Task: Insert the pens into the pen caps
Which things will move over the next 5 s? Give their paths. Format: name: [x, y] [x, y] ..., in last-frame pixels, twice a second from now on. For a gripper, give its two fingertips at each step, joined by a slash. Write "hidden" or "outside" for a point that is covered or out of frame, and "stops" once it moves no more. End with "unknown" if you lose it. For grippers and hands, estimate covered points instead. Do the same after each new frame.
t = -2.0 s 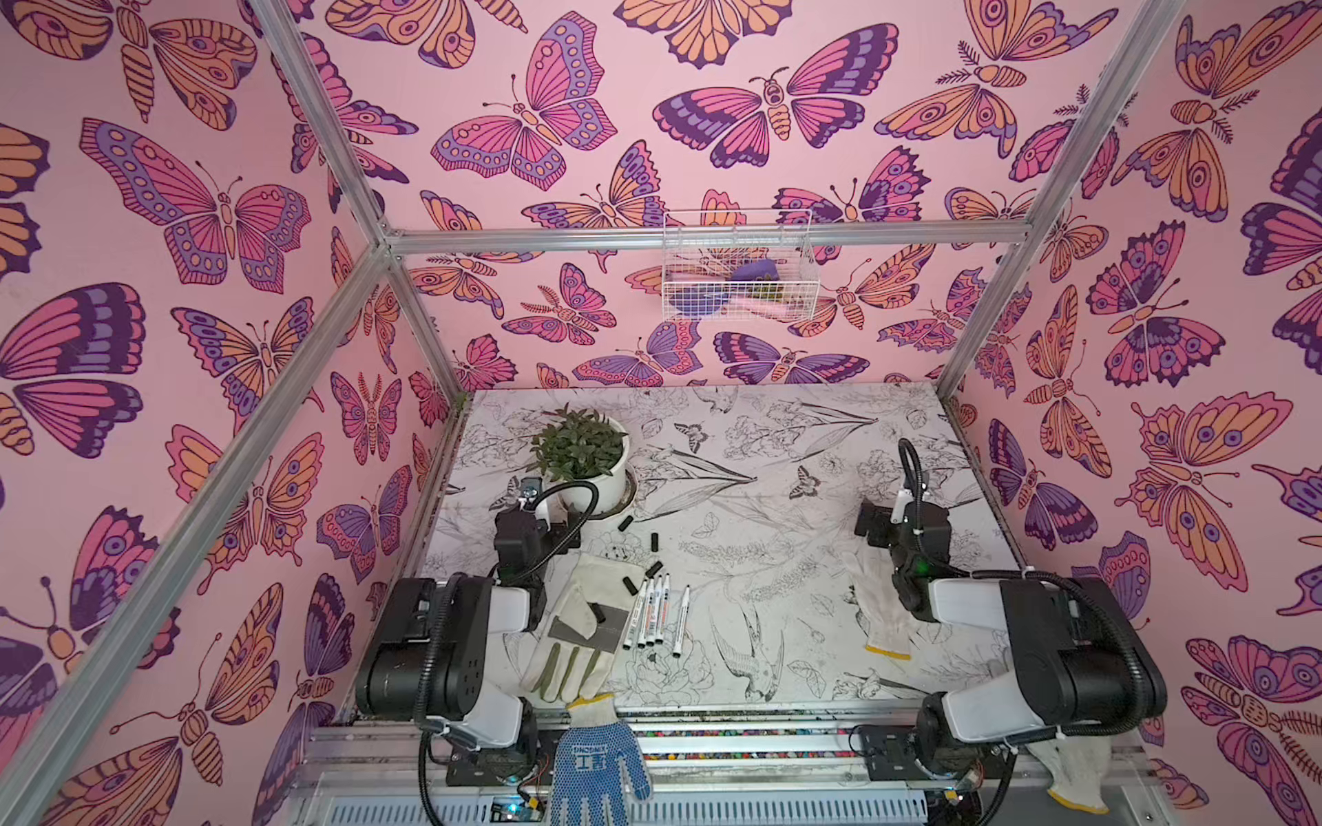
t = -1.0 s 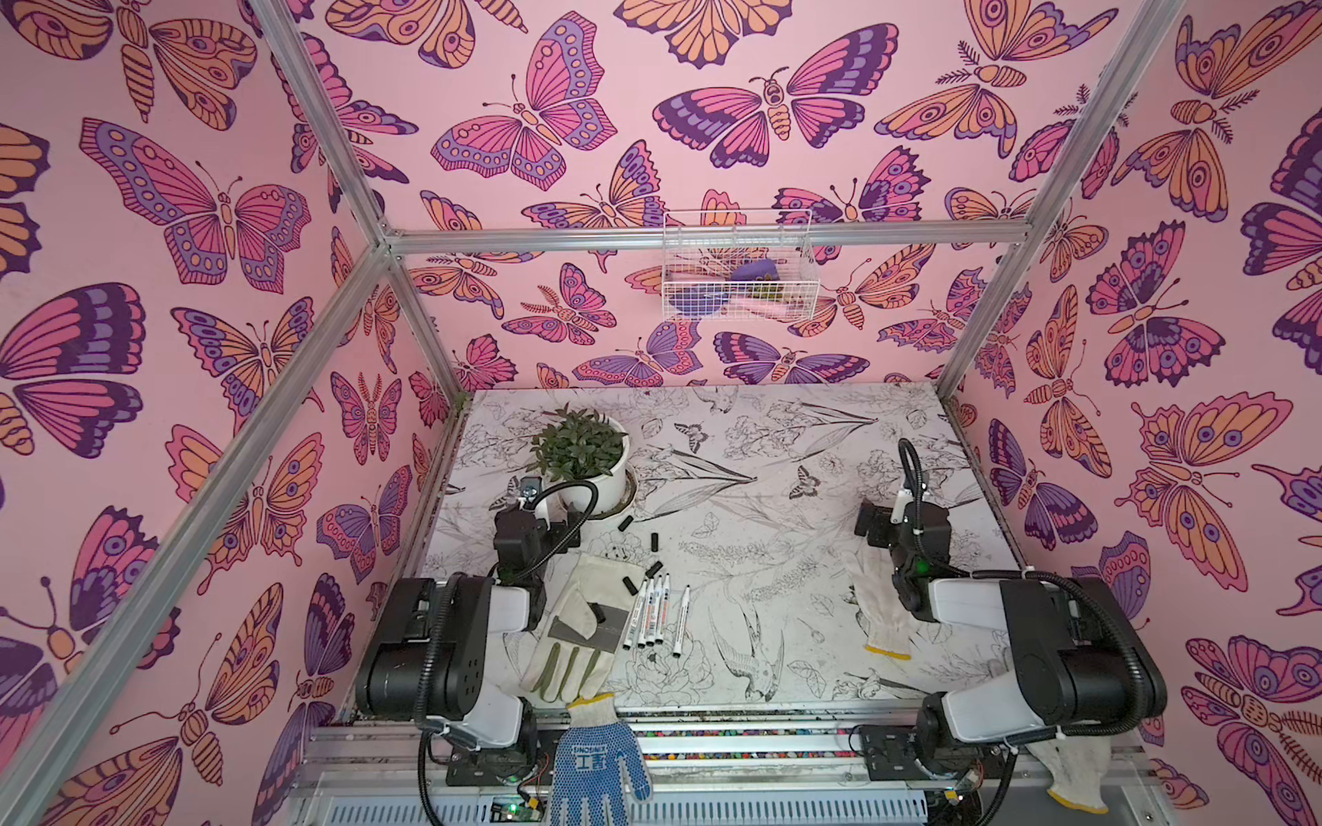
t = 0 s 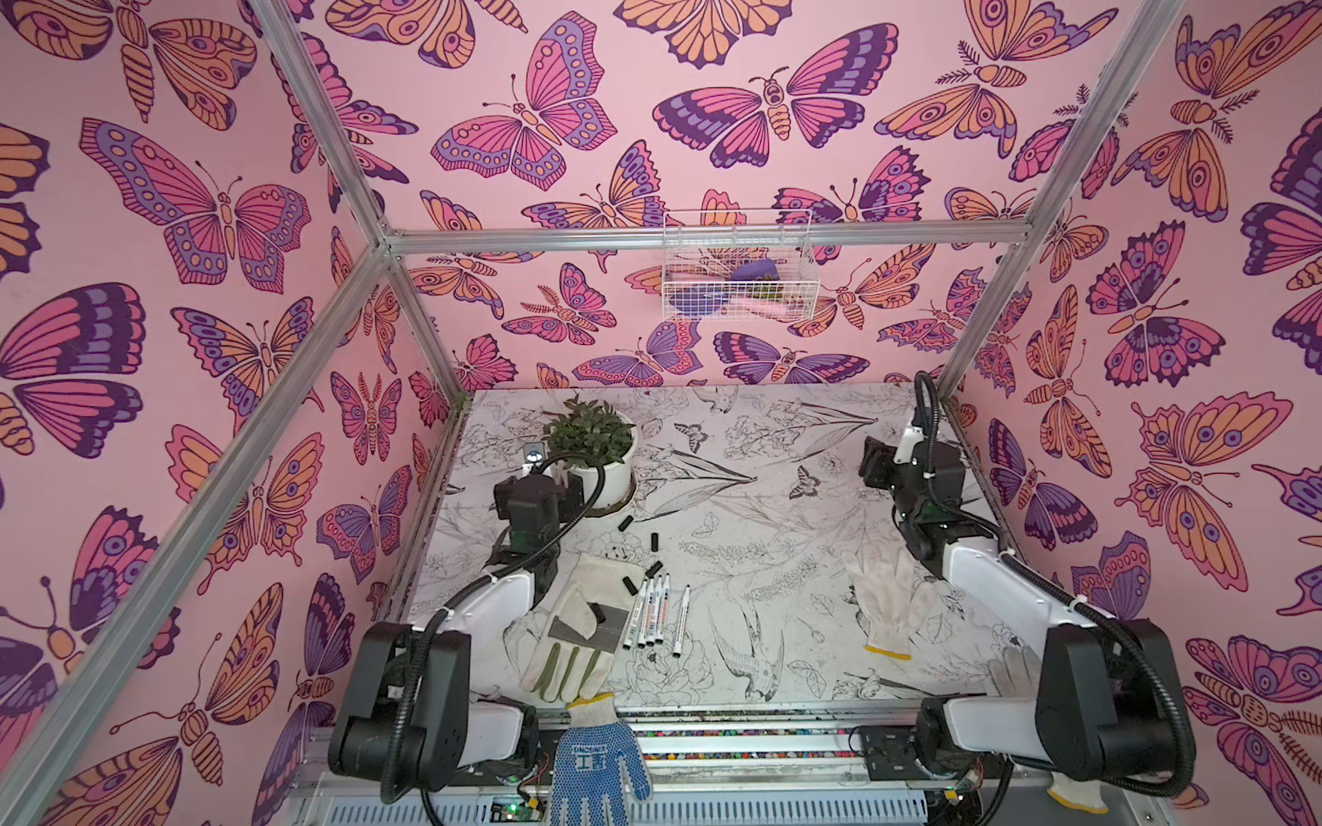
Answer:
white marker pen: [682, 619] [682, 619] [682, 619] [682, 619] [680, 614] [697, 567] [716, 525] [723, 525] [729, 519] stops
left gripper: [502, 491]/[576, 483] [537, 537]/[624, 529] [682, 644]/[706, 650] [669, 642]/[696, 648] [677, 627]/[698, 633] [695, 573]/[709, 578] [712, 524]/[723, 528] [720, 521]/[731, 525] [725, 517]/[735, 521] [729, 516]/[739, 520] [734, 517]/[746, 520]
right gripper: [863, 475]/[870, 444] [826, 496]/[830, 467] [832, 504]/[841, 475] [834, 504]/[843, 475] [838, 504]/[847, 475] [783, 499]/[787, 487] [728, 493]/[728, 499] [723, 490]/[723, 496] [727, 489]/[727, 496] [731, 487]/[731, 494] [737, 480]/[737, 486]

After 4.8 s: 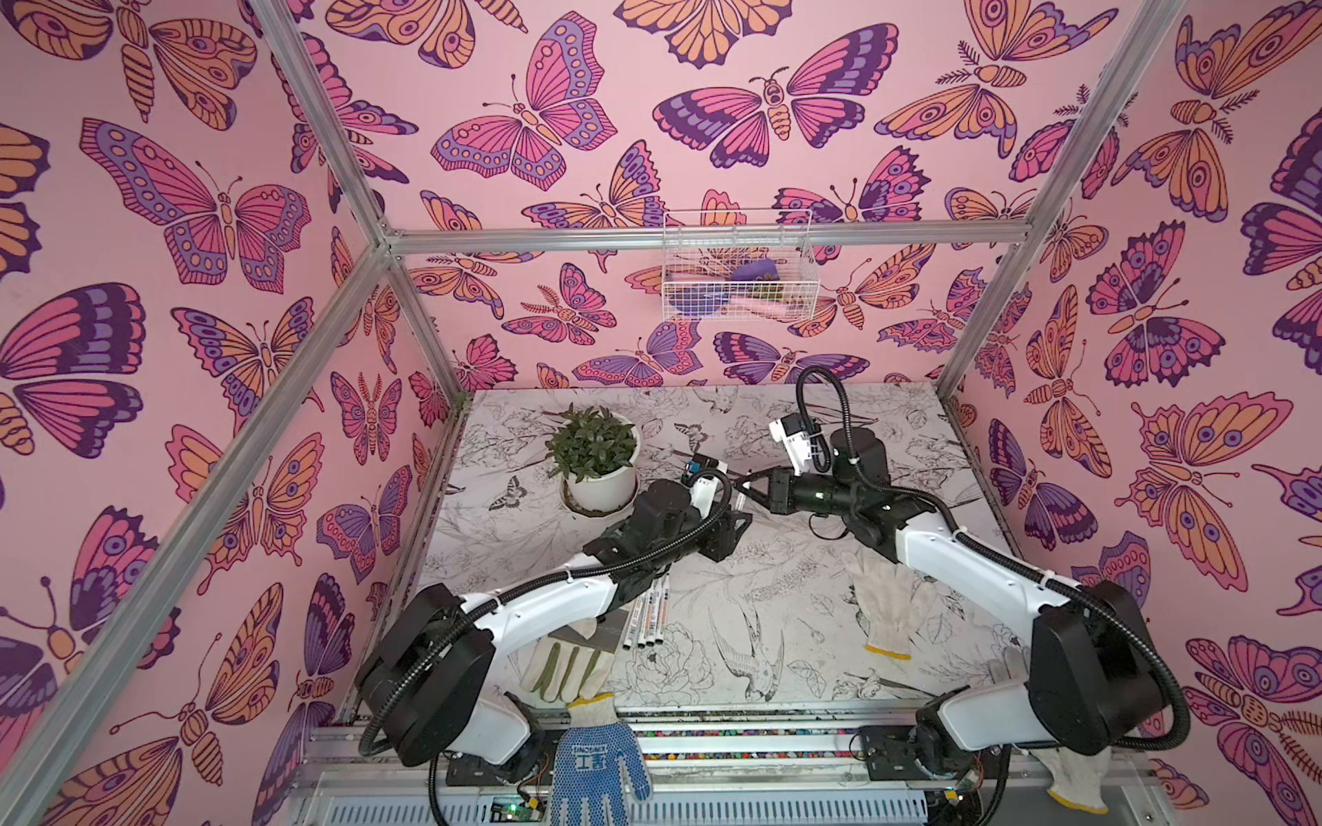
white marker pen: [735, 518] [740, 514] [740, 512] [740, 509] [682, 519] [596, 546] [571, 556] stops
left gripper: [733, 518]/[746, 522] [736, 514]/[748, 516] [737, 512]/[750, 514] [739, 507]/[752, 509] [680, 524]/[696, 526] [596, 552]/[612, 552] [571, 562]/[588, 562] stops
right gripper: [735, 481]/[735, 487] [740, 477]/[740, 483] [741, 470]/[741, 478] [743, 469]/[743, 477] [738, 471]/[738, 477] [677, 553]/[696, 559] [653, 575]/[671, 581] [642, 571]/[656, 576] [649, 565]/[662, 573] [663, 561]/[677, 573] [664, 567]/[683, 579]

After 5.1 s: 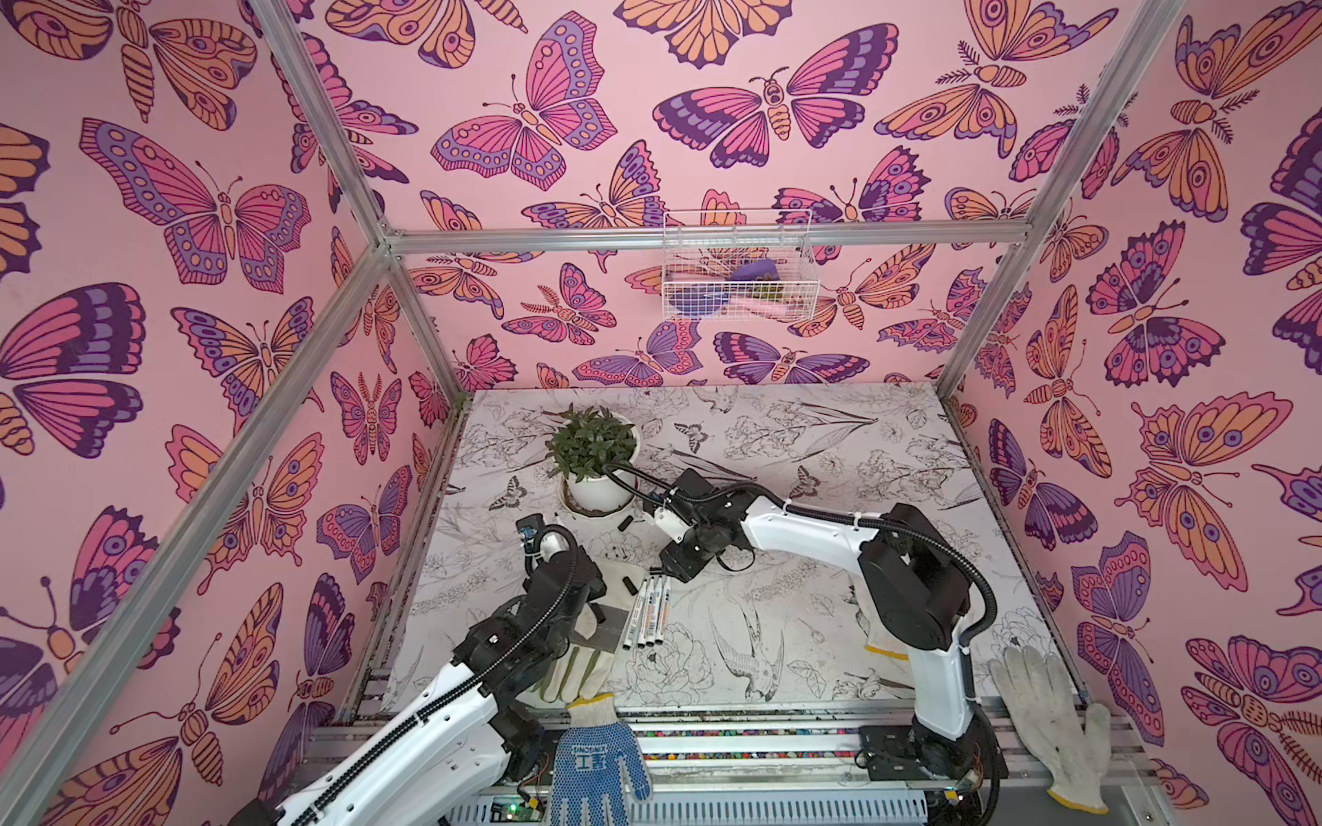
white marker pen: [566, 560] [566, 560] [566, 560] [568, 560] [591, 552] [602, 550] [583, 553] [571, 554] [568, 555] [568, 555] [606, 555]
black pen cap: [657, 572] [657, 572] [649, 543] [640, 525] [640, 525] [640, 525] [640, 525] hidden hidden hidden hidden
left gripper: [564, 566]/[580, 566] [564, 566]/[580, 566] [564, 566]/[580, 566] [566, 566]/[582, 566] [589, 559]/[605, 559] [600, 555]/[614, 555] [580, 556]/[595, 553] [567, 558]/[584, 554] [564, 559]/[581, 557] [564, 561]/[580, 559] [602, 565]/[616, 565]
right gripper: [663, 568]/[684, 580] [663, 568]/[684, 582] [657, 537]/[673, 553] [667, 545]/[682, 555] [673, 512]/[688, 521] [665, 519]/[680, 528] [639, 522]/[655, 532] [628, 527]/[644, 537] [626, 527]/[641, 539] [629, 527]/[644, 539] [691, 509]/[705, 523]

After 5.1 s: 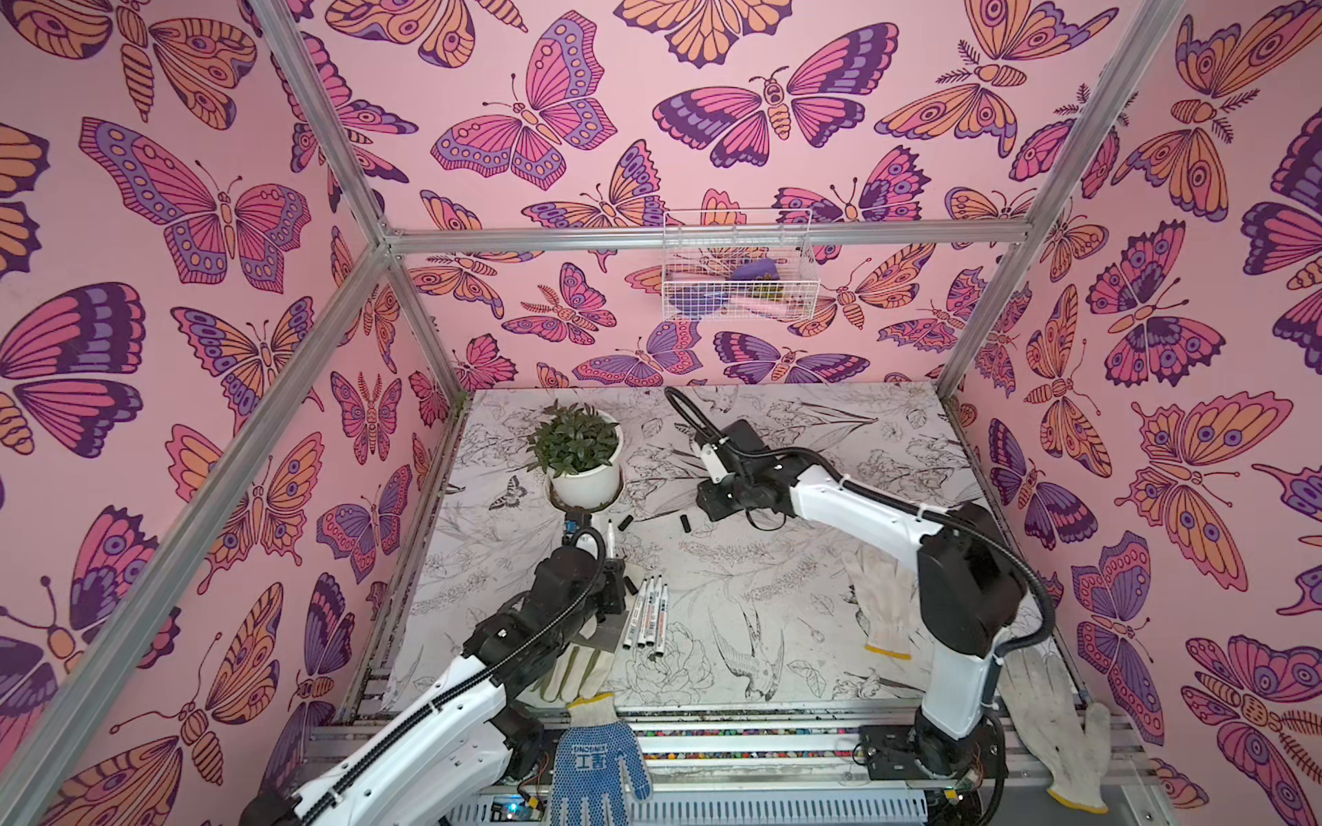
white marker pen: [611, 555] [629, 546] [640, 538] [647, 533] [645, 531] [644, 531] [644, 531] [650, 530] [656, 529] stops
left gripper: [607, 566]/[622, 566] [625, 556]/[639, 556] [636, 548]/[650, 548] [642, 543]/[657, 543] [641, 540]/[655, 540] [640, 539]/[655, 539] [640, 539]/[655, 539] [646, 539]/[660, 539] [652, 539]/[664, 539] stops
right gripper: [700, 506]/[715, 520] [722, 528]/[733, 540] [738, 549]/[745, 559] [748, 566]/[752, 576] [751, 565]/[759, 577] [746, 565]/[757, 577] [736, 561]/[751, 569] [734, 559]/[749, 566] [736, 563]/[748, 574] [736, 560]/[749, 571] [730, 553]/[743, 563]

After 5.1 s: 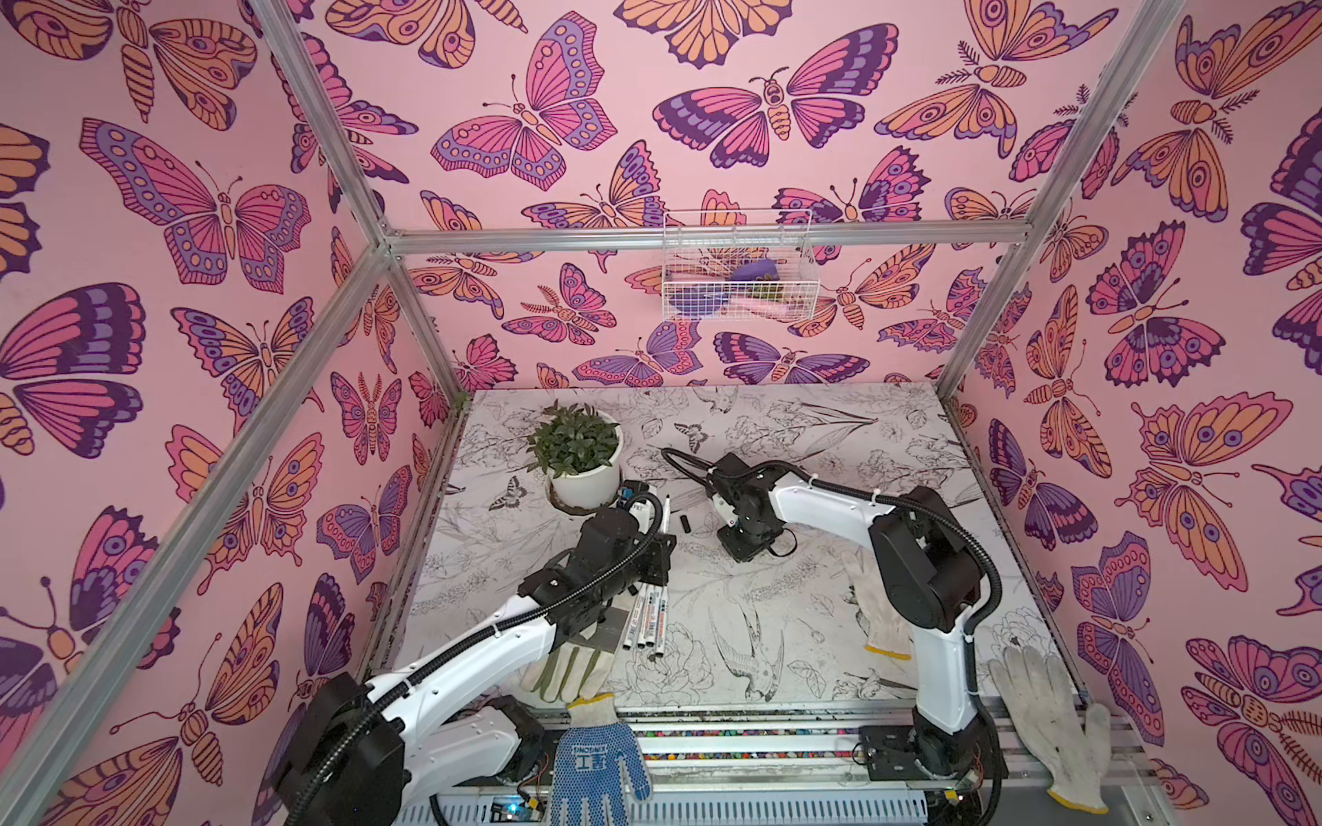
white marker pen: [663, 531] [667, 533] [698, 531] [711, 522] [716, 517] [726, 505] [737, 498] [742, 501] [749, 507] [753, 513] [758, 519]
black pen cap: hidden hidden [731, 471] [726, 471] [726, 472] [733, 464] [744, 456] [752, 460] [758, 466] [761, 474] [765, 479]
left gripper: [659, 539]/[673, 541] [661, 541]/[678, 543] [694, 538]/[708, 541] [707, 529]/[721, 531] [712, 522]/[727, 525] [722, 508]/[736, 512] [733, 500]/[748, 503] [738, 503]/[755, 505] [744, 510]/[761, 513] [749, 518]/[765, 520] [754, 525]/[769, 527]
right gripper: [729, 551]/[742, 562] [731, 551]/[744, 562] [730, 481]/[732, 489] [723, 467]/[724, 475] [722, 468]/[724, 476] [730, 458]/[732, 467] [742, 449]/[744, 458] [750, 452]/[750, 460] [758, 458]/[758, 466] [759, 464]/[759, 472] [763, 469]/[763, 478]

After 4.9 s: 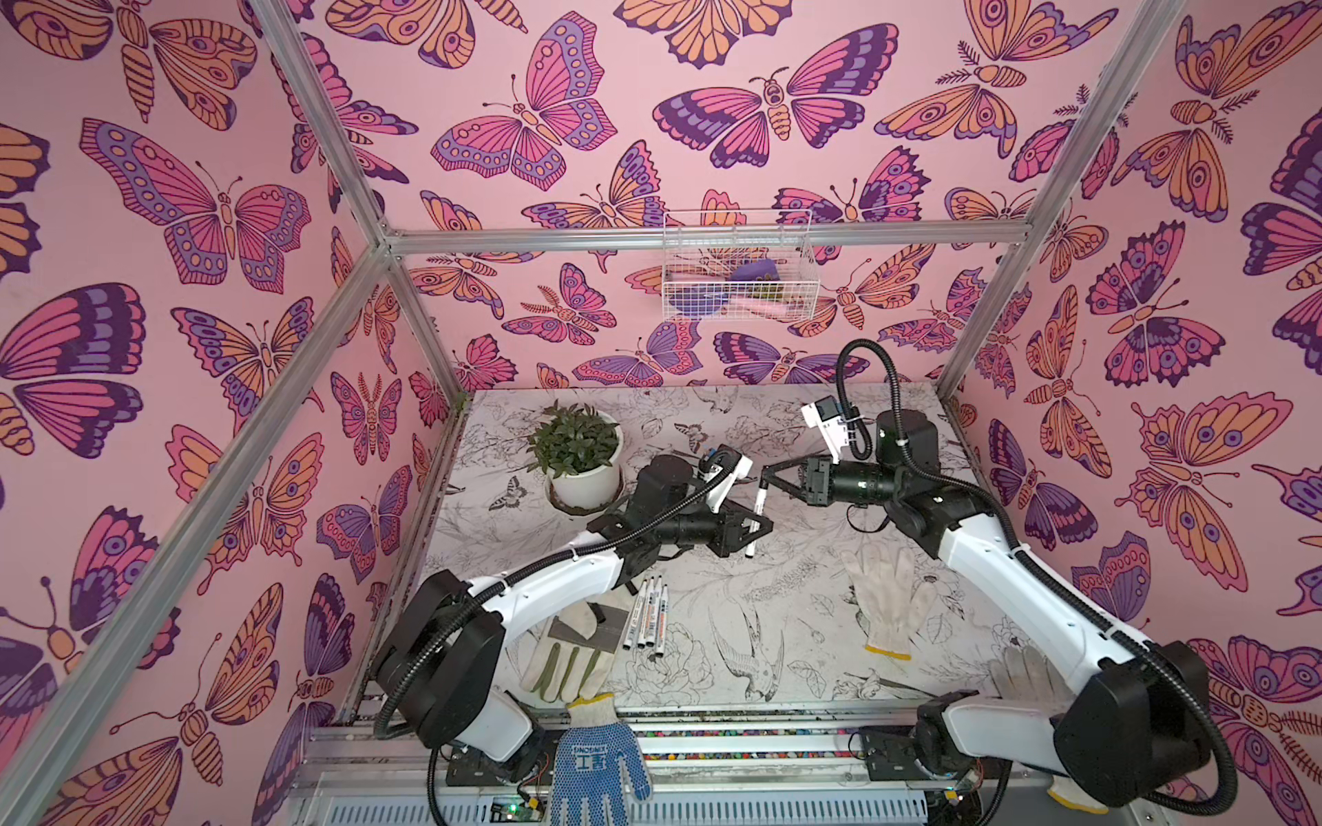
right gripper: [762, 469]/[762, 477] [764, 472]/[764, 480] [765, 479]/[766, 487] [766, 487]/[767, 495] [766, 494]/[768, 502] [764, 504]/[765, 512] [758, 529]/[758, 537] [779, 516]/[779, 522] [773, 469]/[773, 475] [767, 470]/[767, 477] [762, 471]/[762, 479]

